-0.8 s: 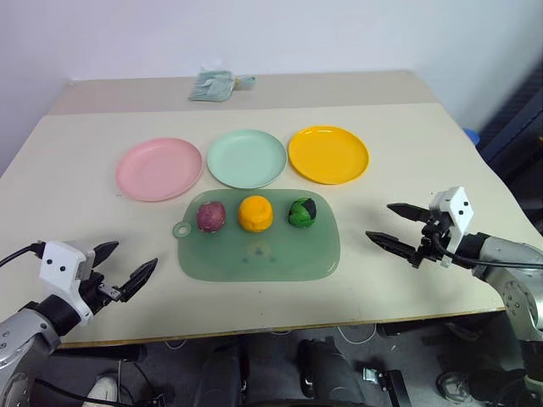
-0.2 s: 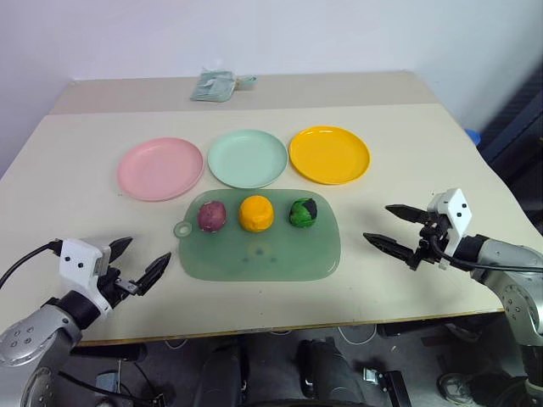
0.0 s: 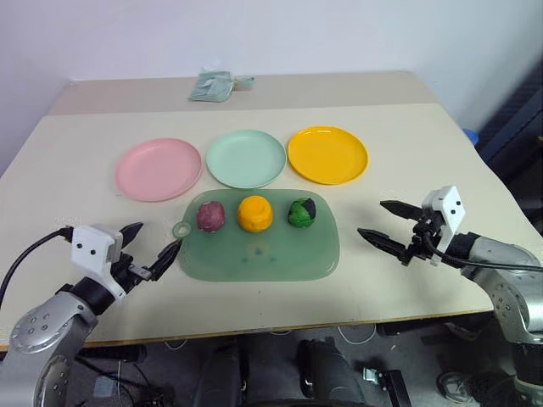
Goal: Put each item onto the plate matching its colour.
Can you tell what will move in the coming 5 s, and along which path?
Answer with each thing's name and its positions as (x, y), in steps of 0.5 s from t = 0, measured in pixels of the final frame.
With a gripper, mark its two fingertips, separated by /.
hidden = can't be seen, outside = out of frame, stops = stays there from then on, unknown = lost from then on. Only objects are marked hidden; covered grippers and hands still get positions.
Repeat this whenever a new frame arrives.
purple clay ball: (211, 216) (214, 216) (215, 215) (197, 193) (178, 181) (168, 178) (164, 179) (163, 180) (162, 180) stops
yellow clay ball: (255, 214) (258, 213) (260, 213) (260, 213) (260, 213) (258, 213) (256, 213) (255, 214) (254, 213) (271, 178) (311, 146)
left gripper: (143, 223)/(182, 240) (182, 203)/(215, 219) (199, 203)/(229, 218) (185, 187)/(210, 193) (162, 173)/(191, 173) (152, 181)/(187, 187) (164, 201)/(199, 216) (177, 223)/(207, 248) (185, 233)/(213, 263) (197, 233)/(226, 265) (213, 231)/(242, 262)
right gripper: (379, 202)/(356, 229) (351, 207)/(331, 242) (333, 216)/(313, 253) (326, 217)/(306, 254) (318, 216)/(298, 253) (313, 202)/(291, 238) (292, 193)/(271, 230) (267, 191)/(246, 225) (261, 192)/(241, 222) (281, 164)/(260, 188) (313, 128)/(292, 146)

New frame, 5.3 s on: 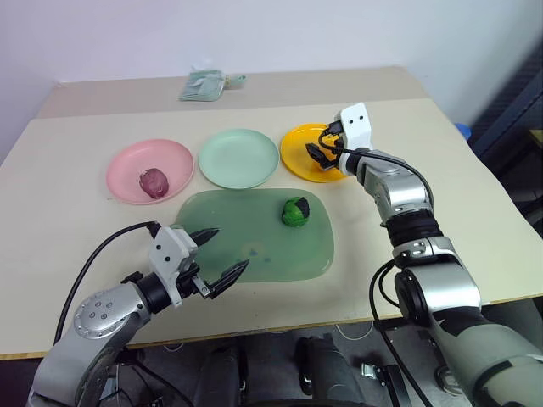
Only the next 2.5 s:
green and black clay ball: (295, 211) (299, 212) (300, 211) (281, 187) (255, 159) (257, 169)
left gripper: (219, 229)/(249, 259) (225, 229)/(254, 261) (232, 230)/(259, 264) (215, 227)/(244, 257) (187, 221)/(221, 246) (183, 223)/(219, 247)
right gripper: (326, 127)/(305, 145) (306, 169)/(286, 199) (303, 194)/(286, 217) (281, 176)/(267, 191) (256, 138)/(239, 155) (259, 131)/(235, 153)

